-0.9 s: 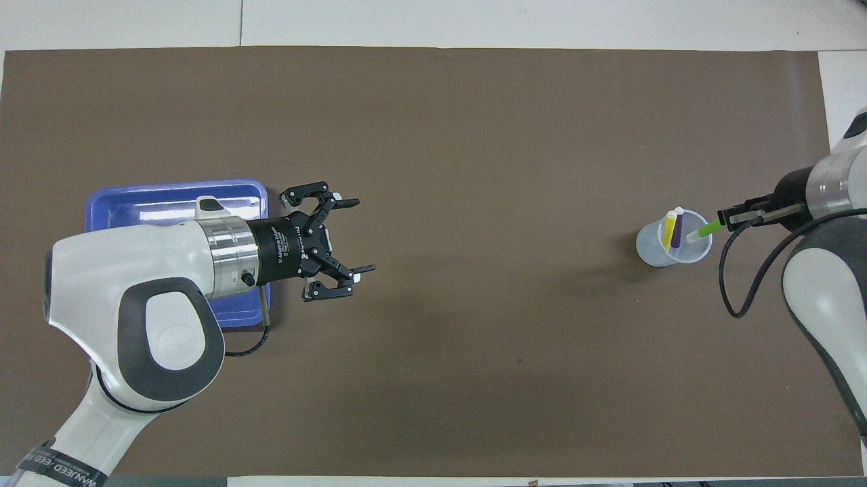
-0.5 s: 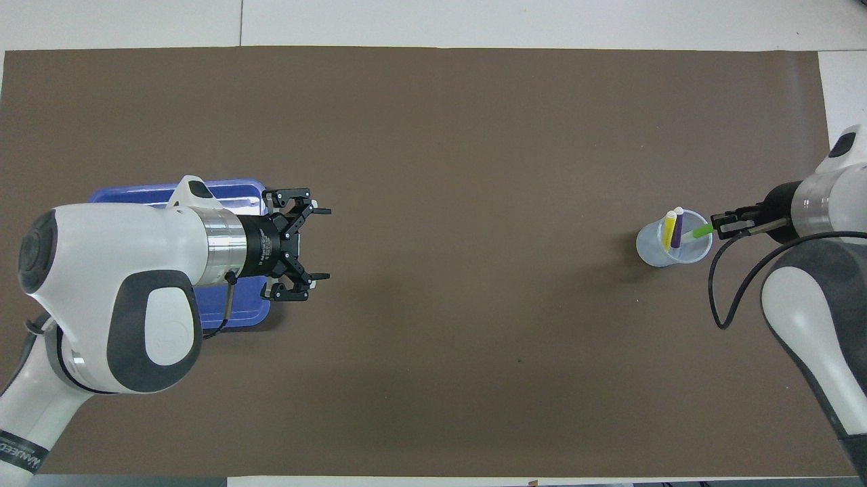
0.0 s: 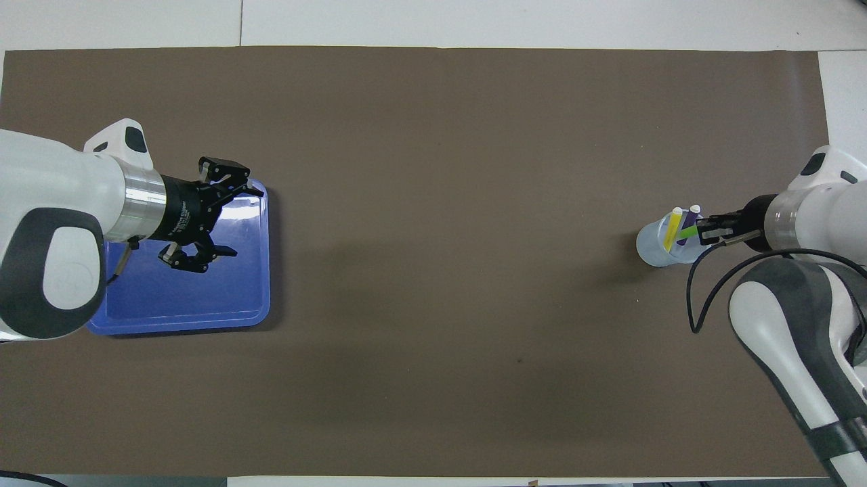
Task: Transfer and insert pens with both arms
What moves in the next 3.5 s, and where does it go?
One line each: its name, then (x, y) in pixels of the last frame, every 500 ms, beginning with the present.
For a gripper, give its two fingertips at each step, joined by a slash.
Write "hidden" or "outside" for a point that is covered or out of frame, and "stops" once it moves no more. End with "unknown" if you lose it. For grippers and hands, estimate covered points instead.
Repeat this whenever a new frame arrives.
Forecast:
robot's left gripper: (253, 192)/(228, 246) (179, 208)/(118, 237) (126, 239)/(50, 246) (134, 234)/(62, 241) (149, 226)/(76, 230) (151, 226)/(78, 229) (147, 225)/(75, 229) (143, 224)/(71, 229)
robot's right gripper: (710, 221)/(699, 224) (710, 217)/(689, 222) (744, 196)/(688, 210) (803, 198)/(738, 206) (851, 208)/(775, 209) (836, 210)/(759, 206) (815, 214)/(740, 209) (817, 214)/(742, 209)

